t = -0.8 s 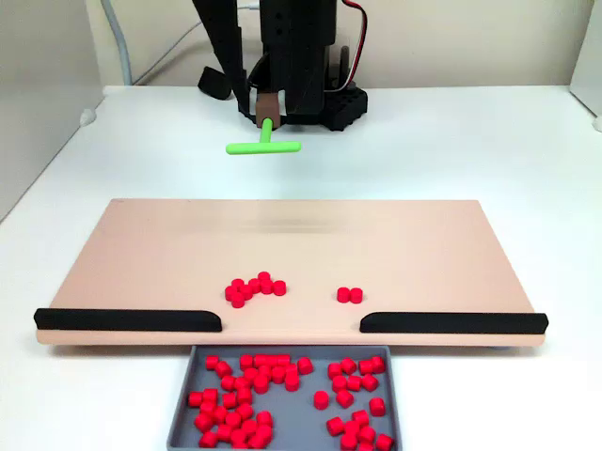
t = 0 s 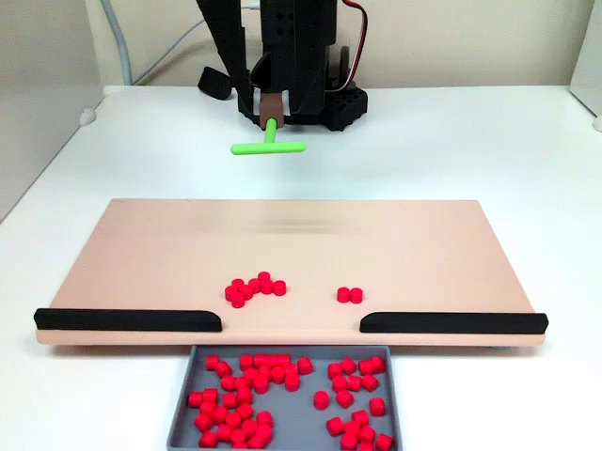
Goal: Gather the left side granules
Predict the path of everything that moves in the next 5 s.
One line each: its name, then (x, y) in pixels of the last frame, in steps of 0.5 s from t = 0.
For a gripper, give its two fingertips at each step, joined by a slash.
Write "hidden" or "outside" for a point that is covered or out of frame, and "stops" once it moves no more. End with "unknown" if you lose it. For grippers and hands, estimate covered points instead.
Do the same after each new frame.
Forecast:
green T-shaped pusher with brown grip: (270, 127) (270, 127) (270, 127) (270, 127) (268, 127) (291, 131) (320, 136) (360, 156) (416, 199) (457, 241) (452, 260)
gripper: (261, 112)/(274, 112) (261, 112)/(274, 112) (261, 112)/(274, 112) (261, 112)/(274, 112) (261, 112)/(274, 112) (289, 105)/(301, 106) (346, 103)/(356, 105) (389, 126)/(396, 131) (464, 183)/(470, 189) (493, 219)/(499, 226) (482, 241)/(487, 249)

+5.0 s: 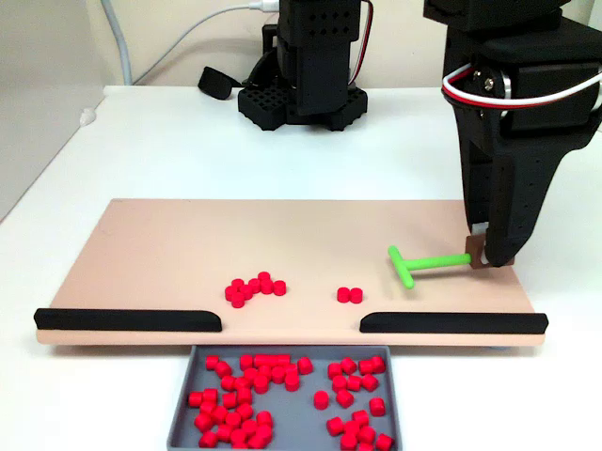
green T-shaped pusher with brown grip: (452, 260) (438, 275) (416, 283) (383, 286) (357, 289) (389, 284) (432, 187) (337, 118) (285, 123) (282, 138) (282, 144)
red cylindrical granule: (343, 295) (343, 295) (334, 295) (311, 294) (289, 293) stops
red cylindrical granule: (357, 295) (357, 295) (346, 297) (316, 300) (288, 302) stops
gripper: (482, 241)/(487, 249) (465, 265)/(469, 273) (444, 272)/(447, 280) (413, 278)/(414, 286) (385, 281)/(386, 290) (403, 277)/(405, 286) (492, 182)/(501, 187) (354, 105)/(365, 106) (278, 110)/(291, 111) (271, 123)/(284, 122) (272, 125)/(284, 125)

